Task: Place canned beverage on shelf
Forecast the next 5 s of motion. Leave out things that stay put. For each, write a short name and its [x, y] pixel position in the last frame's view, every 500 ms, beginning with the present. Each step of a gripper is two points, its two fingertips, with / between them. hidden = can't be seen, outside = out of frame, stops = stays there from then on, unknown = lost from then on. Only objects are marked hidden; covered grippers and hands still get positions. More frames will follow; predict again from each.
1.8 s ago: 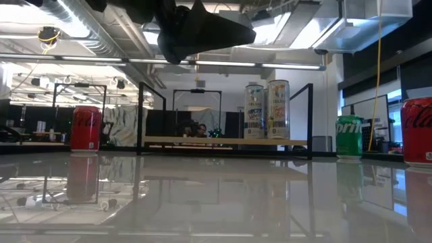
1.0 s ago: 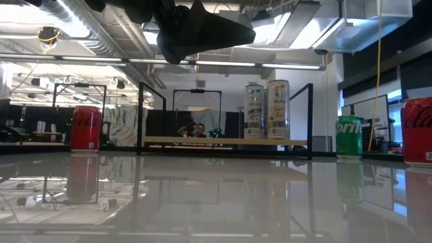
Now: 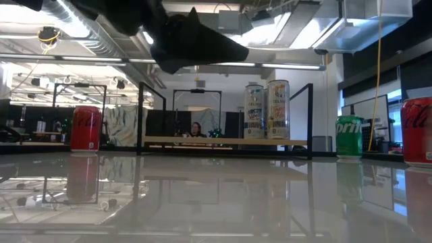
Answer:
white and blue Celsius Arctic Vibe can: hidden [391, 81] [369, 82] [372, 95] [372, 95] [372, 95] [372, 95] [360, 97] [348, 98] [341, 100] [338, 101]
robot's left gripper: [247, 53]/outside [246, 65]/[240, 12] [246, 66]/[243, 11] [249, 70]/[249, 21] [247, 73]/[260, 35] [275, 106]/[302, 77] [311, 97]/[338, 65] [317, 78]/[344, 42] [318, 75]/[344, 38] [324, 71]/[351, 22] [303, 84]/[330, 39]
robot's right gripper: outside [421, 17]/[366, 40] [399, 19]/[342, 42] [403, 0]/[329, 36] outside outside/[414, 90] [427, 82]/[391, 91] [385, 88]/[366, 93] [370, 83]/[357, 86] [367, 93]/[354, 89] [397, 101]/[370, 98]

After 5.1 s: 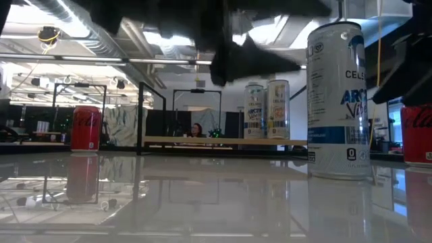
white and blue Celsius Arctic Vibe can: [338, 101] [338, 101] [338, 101] [338, 101] [339, 101] [328, 89] [296, 76] [273, 89] [261, 100] [255, 107] [255, 108]
robot's left gripper: [301, 68]/[328, 16] [306, 28]/outside [313, 30]/outside [321, 41]/[366, 3] [322, 68]/[366, 41] [340, 57]/[367, 37] [300, 43]/[310, 31] [278, 66]/[283, 59] [265, 77]/[269, 72] [259, 89]/[263, 84] [257, 92]/[263, 86]
robot's right gripper: [405, 103]/[375, 100] outside/[431, 58] outside outside outside outside outside outside outside outside outside

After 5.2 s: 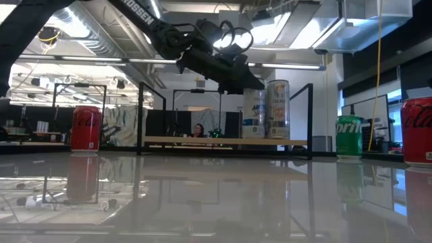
robot's left gripper: [257, 92]/[264, 87] [257, 92]/[265, 87] [254, 79]/[264, 72] [245, 39]/[252, 20] [153, 32]/[160, 13] [100, 50]/[117, 51] [87, 73]/[106, 77] [85, 98]/[105, 104] [80, 109]/[100, 116] [84, 113]/[102, 118] [86, 113]/[101, 117]
robot's right gripper: outside outside outside outside [409, 57]/[378, 74] [309, 107]/[304, 107] [328, 126]/[316, 121] [323, 159]/[316, 140] [323, 168]/[315, 150] [328, 168]/[319, 152] [328, 168]/[319, 152]

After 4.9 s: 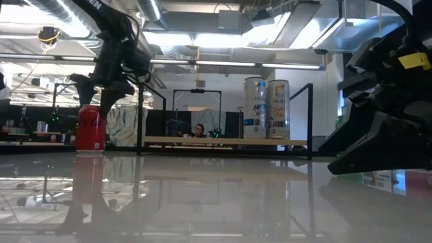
red Coca-Cola can: [91, 129] [94, 110] [118, 69] [154, 44] [184, 54] [208, 67] [211, 90] [215, 107] [219, 114] stops
robot's left gripper: [86, 114]/[101, 118] [81, 95]/[97, 97] [107, 57]/[123, 53] [144, 36]/[156, 25] [178, 48]/[189, 37] [196, 60]/[209, 52] [198, 90]/[211, 86] [202, 97]/[216, 93] [208, 103]/[222, 99] [207, 105]/[221, 101] [214, 105]/[228, 101]
robot's right gripper: [328, 168]/[319, 152] [327, 167]/[318, 151] [326, 166]/[317, 149] [324, 163]/[316, 147] [324, 164]/[316, 148] [325, 164]/[316, 148] [324, 175]/[316, 156] stops

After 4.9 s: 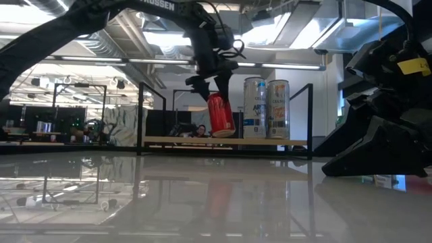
robot's left gripper: [212, 104]/[225, 100] [215, 106]/[229, 104] [215, 106]/[228, 105] [215, 106]/[228, 105] [213, 106]/[227, 106] [218, 105]/[234, 103] [215, 88]/[231, 87] [210, 46]/[223, 44] [186, 53]/[194, 53] [192, 78]/[195, 74] [188, 90]/[188, 83]
robot's right gripper: [324, 176]/[316, 158] [325, 177]/[316, 158] [325, 177]/[316, 158] [325, 177]/[316, 158] [324, 176]/[316, 158] [324, 176]/[316, 158] [324, 176]/[316, 158] [322, 175]/[315, 157] [340, 133]/[326, 126] [363, 29]/[359, 37] [373, 48]/[378, 54]

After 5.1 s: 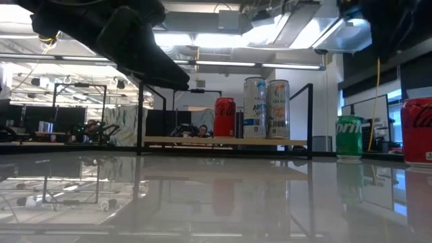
red Coca-Cola can: [422, 132] [422, 132] [426, 133] [430, 133] [431, 133] [431, 132] [431, 132] [431, 131] hidden hidden hidden
robot's right gripper: [376, 58]/[382, 62] [393, 93]/[399, 90] [428, 108]/[429, 103] outside [428, 104]/[428, 109] [406, 70]/[410, 82] outside outside outside/[431, 103] outside outside

